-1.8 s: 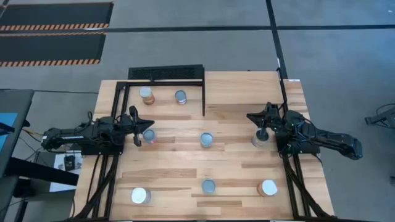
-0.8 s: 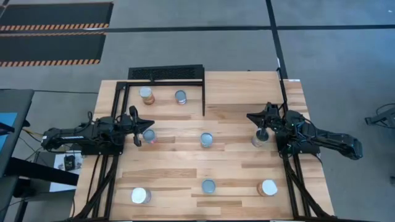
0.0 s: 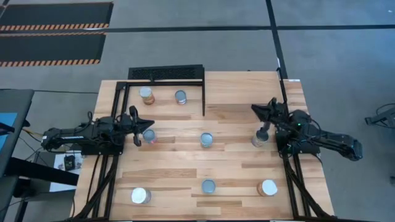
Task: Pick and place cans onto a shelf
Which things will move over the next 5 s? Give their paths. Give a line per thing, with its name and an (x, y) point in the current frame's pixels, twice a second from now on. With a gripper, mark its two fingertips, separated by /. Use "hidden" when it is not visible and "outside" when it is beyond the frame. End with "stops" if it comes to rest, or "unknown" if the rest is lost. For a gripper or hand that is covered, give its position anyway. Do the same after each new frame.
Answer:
large can with purple and yellow label: (260, 138) (260, 138) (260, 138) hidden hidden hidden hidden hidden (236, 123) hidden hidden
robot's right gripper: (251, 107)/(252, 105) (249, 101)/(249, 101) (224, 116)/(224, 116) (240, 147)/(240, 147) (262, 142)/(265, 136) (262, 141)/(264, 135) (260, 140)/(262, 135) (254, 136)/(254, 136) (245, 97)/(245, 97) (265, 68)/(265, 68) (274, 67)/(274, 67)

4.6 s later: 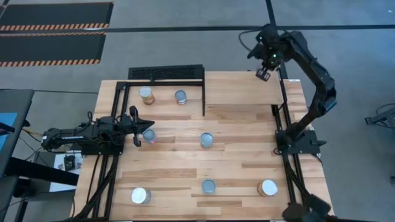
robot's right gripper: (268, 67)/(268, 67) (274, 69)/(274, 69) (274, 70)/(274, 70) (273, 71)/(273, 71) (272, 72)/(274, 70) (274, 68)/(275, 66) (261, 64)/(261, 63) (237, 93)/(237, 93) (224, 129)/(224, 128) (224, 148)/(225, 148) (247, 163)/(247, 163)

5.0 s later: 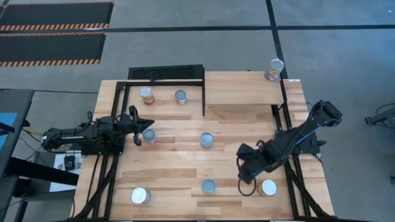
robot's right gripper: (247, 163)/(247, 163) (259, 187)/(262, 184) (262, 194)/(268, 188) (262, 195)/(266, 190) (254, 182)/(255, 182) (240, 158)/(240, 157) (227, 139)/(227, 139) (229, 139)/(230, 137) (231, 139)/(231, 132) (230, 136)/(230, 134) (228, 128)/(228, 127)

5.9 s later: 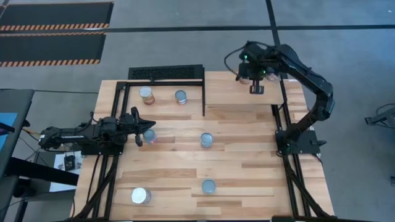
large can with orange label: (246, 73) (253, 70) stops
robot's left gripper: (156, 123)/(156, 123) (156, 122)/(156, 122) (156, 122)/(156, 122) (156, 122)/(156, 122) (156, 122)/(156, 122) (155, 121)/(155, 121) (156, 123)/(156, 123) (159, 125)/(159, 125) (161, 127)/(161, 128) (154, 134)/(156, 137) (152, 138)/(154, 141)
robot's right gripper: (252, 75)/(252, 75) (257, 70)/(257, 70) (254, 71)/(255, 71) (255, 72)/(256, 69) (256, 71)/(256, 69) (257, 68)/(257, 65) (243, 82)/(243, 81) (230, 106)/(230, 106) (227, 122)/(227, 122) (225, 126)/(225, 126) (225, 126)/(225, 126)

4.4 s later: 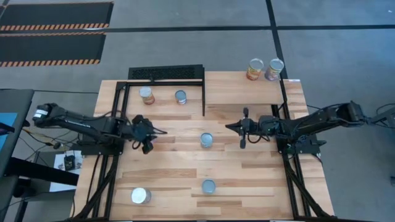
small can with pink label: hidden hidden hidden (196, 152) (207, 158) stops
robot's left gripper: (156, 133)/(157, 137) (152, 138)/(154, 141) (169, 145)/(169, 145) (202, 160)/(202, 160) (209, 162)/(209, 163) (209, 160)/(209, 165) (202, 160)/(202, 160) (185, 139)/(185, 140) (181, 127)/(181, 128) (181, 126)/(181, 126) (180, 124)/(180, 124)
robot's right gripper: (225, 126)/(225, 126) (225, 126)/(225, 126) (225, 126)/(225, 126) (225, 126)/(225, 126) (225, 128)/(225, 127) (225, 128)/(225, 127) (225, 127)/(225, 127) (212, 135)/(212, 134) (208, 150)/(208, 145) (208, 155)/(208, 148) (211, 157)/(211, 155)

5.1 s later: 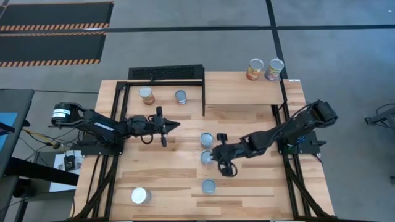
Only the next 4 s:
small can with pink label: (207, 157) (206, 157) hidden hidden hidden hidden hidden hidden (238, 72)
robot's right gripper: (211, 160)/(210, 156) (210, 166)/(208, 159) (210, 158)/(210, 158) (226, 98)/(226, 97) (231, 80)/(232, 80) (232, 77)/(233, 76) (232, 75)/(234, 72) (233, 82)/(233, 81) (221, 122)/(221, 121)

